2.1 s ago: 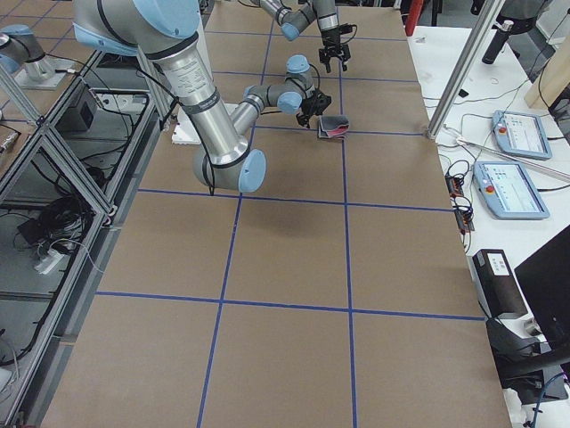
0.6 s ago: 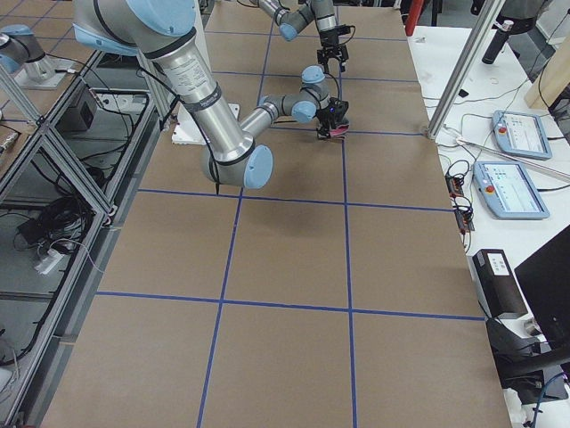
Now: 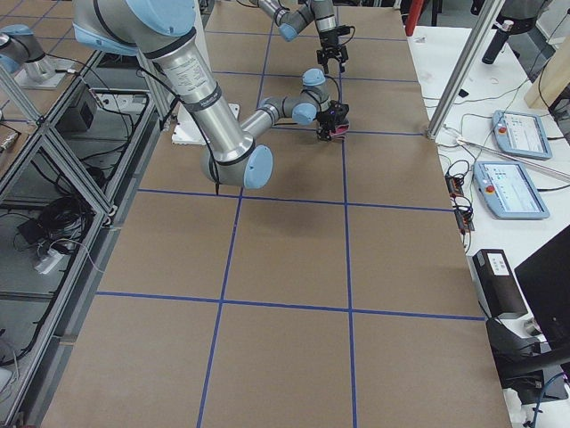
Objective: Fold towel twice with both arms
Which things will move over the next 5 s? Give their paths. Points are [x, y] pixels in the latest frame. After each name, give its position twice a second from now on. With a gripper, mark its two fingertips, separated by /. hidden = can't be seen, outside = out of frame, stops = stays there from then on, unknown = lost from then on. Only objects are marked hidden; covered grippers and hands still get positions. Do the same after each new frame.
robot's right gripper: [334, 133]/[329, 140] [332, 136]/[331, 136] [331, 133]/[331, 133] [330, 133]/[330, 134] [330, 134]/[329, 135] [329, 133]/[329, 134] [326, 131]/[326, 132] [321, 132]/[321, 132] [323, 128]/[319, 135] [322, 119]/[310, 133] [322, 122]/[310, 131]

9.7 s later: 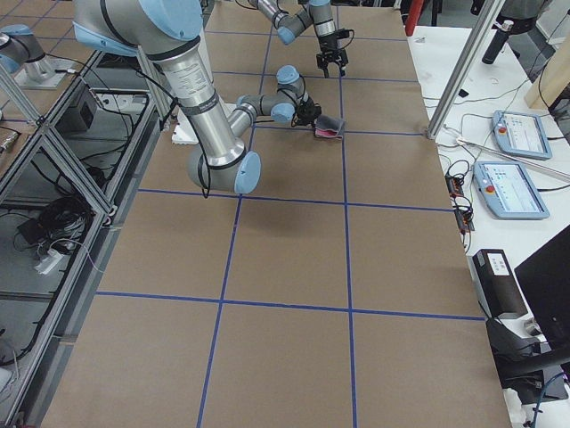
robot's right gripper: [313, 126]/[313, 126] [314, 125]/[313, 125] [316, 124]/[312, 127] [315, 125]/[312, 127] [314, 125]/[314, 125] [316, 123]/[316, 123] [318, 126]/[318, 126] [319, 128]/[319, 128] [319, 133]/[319, 133] [320, 134]/[318, 135] [326, 130]/[311, 141]

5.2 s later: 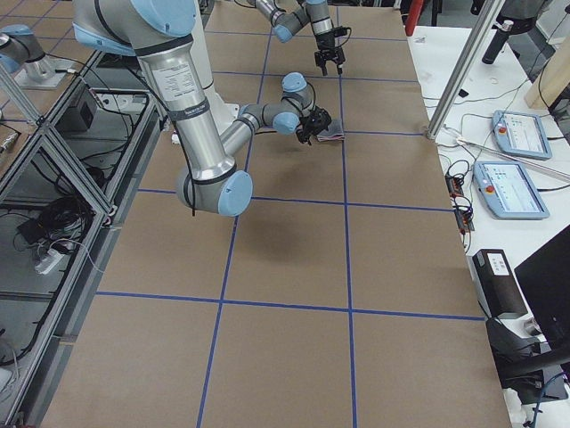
robot's left gripper: [325, 76]/[339, 75] [317, 60]/[324, 63] [317, 35]/[317, 43] [317, 12]/[313, 21] [313, 5]/[309, 13] [311, 4]/[310, 9] stops
robot's right gripper: [326, 131]/[311, 144] [327, 148]/[314, 164] [333, 179]/[325, 198] [328, 218]/[326, 242] [322, 246]/[326, 273] stops

